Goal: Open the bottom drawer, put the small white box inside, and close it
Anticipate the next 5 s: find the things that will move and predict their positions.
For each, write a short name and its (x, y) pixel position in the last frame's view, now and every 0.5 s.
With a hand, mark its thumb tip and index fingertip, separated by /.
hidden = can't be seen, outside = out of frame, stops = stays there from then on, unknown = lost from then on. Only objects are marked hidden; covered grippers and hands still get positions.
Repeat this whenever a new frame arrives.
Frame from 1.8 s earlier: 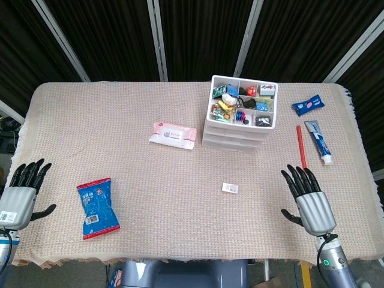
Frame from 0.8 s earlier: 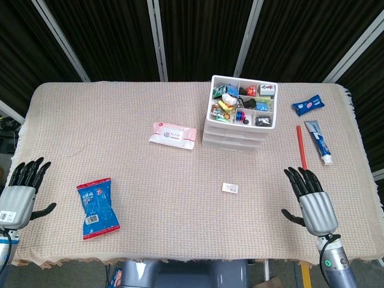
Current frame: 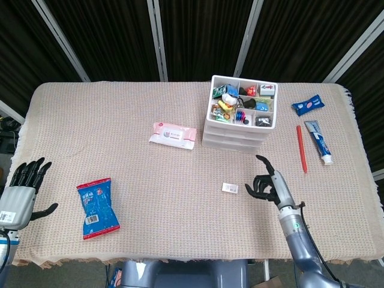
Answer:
right robot hand: (245, 184)/(256, 155) (217, 170)/(227, 151) (214, 162)/(224, 146) (214, 155)/(224, 143) (215, 149)/(224, 140) (215, 147)/(221, 140) (212, 154)/(217, 146) (213, 166)/(222, 153) (218, 174)/(229, 155) (230, 171)/(238, 152) (238, 165)/(245, 146)

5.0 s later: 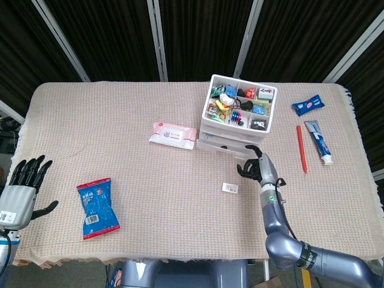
translucent bottom drawer: (230, 137) (228, 143) (228, 149) stops
right robot hand: (238, 165)/(245, 146) (239, 167)/(242, 158) (240, 174)/(242, 165) (237, 180)/(247, 158) (234, 198)/(241, 170) (233, 207)/(239, 177) (234, 206)/(239, 179) (232, 202)/(236, 181) (230, 198)/(233, 184) stops

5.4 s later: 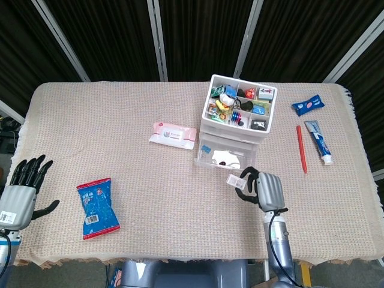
small white box: (236, 182) (240, 160) (238, 156) (238, 157) (238, 157) (238, 157) (238, 155) (239, 151) (238, 151) (237, 149) (237, 146)
translucent bottom drawer: (227, 151) (227, 151) (227, 151) (227, 151) (227, 151) (227, 151) (228, 150) (229, 146) (228, 146) (227, 145) (227, 141)
right robot hand: (236, 188)/(241, 178) (241, 166)/(247, 152) (241, 163)/(246, 142) (242, 179)/(239, 155) (241, 201)/(228, 176) (234, 204)/(221, 182) (233, 196)/(221, 175) (233, 189)/(223, 169) (229, 189)/(219, 169) (226, 187)/(216, 168) (224, 182)/(214, 163)

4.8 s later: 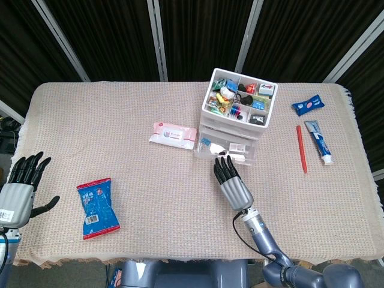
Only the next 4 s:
small white box: (237, 148) (236, 144) (236, 145) (235, 143) (236, 138) hidden hidden hidden hidden
translucent bottom drawer: (227, 143) (226, 139) (226, 140) (227, 138) (229, 133) (231, 129) stops
right robot hand: (224, 184)/(214, 165) (223, 179)/(214, 161) (217, 182)/(208, 164) (216, 177)/(207, 158) (219, 171)/(211, 151) (228, 166)/(222, 146) (239, 162)/(234, 142) (236, 171)/(229, 146) (274, 189)/(271, 151)

